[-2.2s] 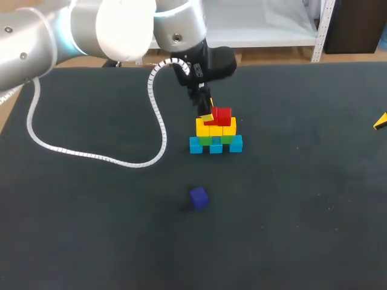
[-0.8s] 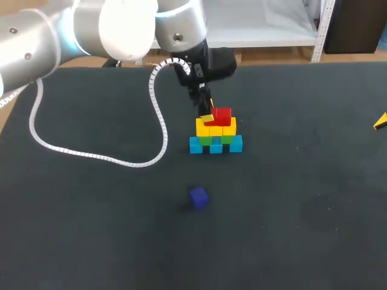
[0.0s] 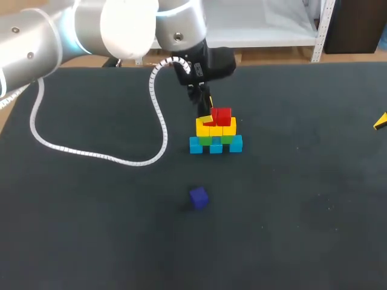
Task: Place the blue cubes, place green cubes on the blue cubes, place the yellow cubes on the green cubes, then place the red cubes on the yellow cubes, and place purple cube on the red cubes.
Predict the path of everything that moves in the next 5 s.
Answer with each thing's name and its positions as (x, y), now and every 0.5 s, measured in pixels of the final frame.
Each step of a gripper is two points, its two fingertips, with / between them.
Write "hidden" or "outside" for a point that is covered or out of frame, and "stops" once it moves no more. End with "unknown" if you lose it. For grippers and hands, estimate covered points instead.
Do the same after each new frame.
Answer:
robot's left gripper: (209, 108)/(208, 119) (214, 107)/(213, 121) (217, 107)/(217, 123) (219, 104)/(218, 120) (220, 103)/(219, 120) (220, 103)/(219, 119) (221, 101)/(219, 121) (212, 83)/(204, 109) (158, 105)/(146, 129) (173, 149)/(146, 178) (196, 184)/(158, 206)

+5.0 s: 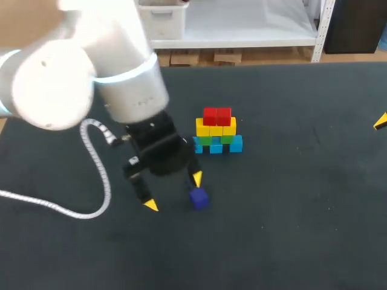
purple cube: (199, 198) (199, 198) (199, 198) (199, 198) (200, 198) (201, 181) (193, 115) (200, 105) (212, 101) (216, 103) (216, 105)
robot's left gripper: (196, 184)/(158, 206) (212, 189)/(174, 205) (217, 182)/(185, 201) (211, 184)/(180, 203) (203, 189)/(191, 196) (202, 171)/(193, 178) (189, 105)/(185, 115) (196, 94)/(192, 104) (209, 91)/(207, 100) (210, 95)/(209, 104) (213, 96)/(213, 105)

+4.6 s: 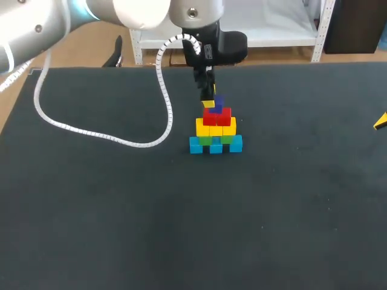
robot's left gripper: (211, 96)/(210, 104) (212, 96)/(212, 105) (211, 98)/(211, 107) (212, 99)/(212, 108) (212, 99)/(212, 107) (212, 99)/(212, 108) (212, 95)/(213, 113) (221, 90)/(220, 115) (230, 89)/(228, 115) (230, 85)/(227, 110) (231, 85)/(228, 110)

